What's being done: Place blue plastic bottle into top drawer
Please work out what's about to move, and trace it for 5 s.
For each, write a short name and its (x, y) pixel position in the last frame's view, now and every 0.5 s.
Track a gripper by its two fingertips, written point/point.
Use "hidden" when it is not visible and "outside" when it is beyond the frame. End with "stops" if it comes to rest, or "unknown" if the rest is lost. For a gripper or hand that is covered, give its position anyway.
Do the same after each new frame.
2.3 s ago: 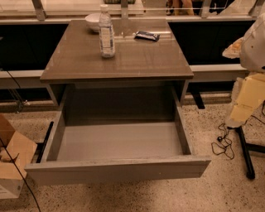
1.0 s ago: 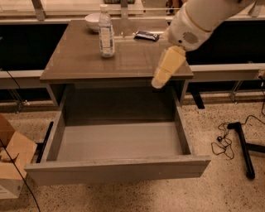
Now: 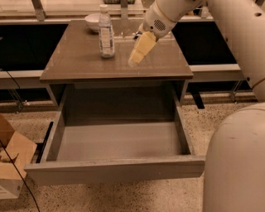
clear plastic bottle with blue label: (106, 34) (106, 34) (106, 34) (106, 34) (106, 34) (99, 36) (95, 35) (99, 32) (113, 28) (128, 24) (137, 23)
robot gripper: (132, 65)/(134, 55) (123, 61)/(125, 52) (115, 52)/(116, 43) (106, 46)/(108, 38) (94, 46)/(96, 37) (90, 42)/(92, 36) (87, 39)/(90, 34) (91, 36)/(94, 32) (105, 35)/(108, 29) (119, 33)/(122, 27) (127, 32)/(130, 26)

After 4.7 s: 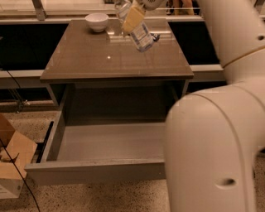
clear plastic bottle with blue label: (132, 23) (139, 24) (145, 24) (142, 28) (144, 45) (141, 81) (135, 116) (132, 126) (126, 131) (124, 134) (123, 136)
robot gripper: (124, 32)/(126, 26) (129, 32)/(131, 26) (133, 32)/(136, 26) (132, 38)/(135, 31) (135, 57)/(138, 48) (134, 93)/(136, 84) (129, 126)/(131, 117) (125, 136)/(127, 127) (120, 140)/(122, 131) (117, 142)/(120, 133) (113, 144)/(118, 133)

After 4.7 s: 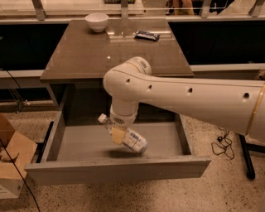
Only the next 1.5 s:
robot gripper: (116, 143)/(120, 134) (111, 145)/(118, 132) (106, 147)/(116, 130) (103, 149)/(115, 129)

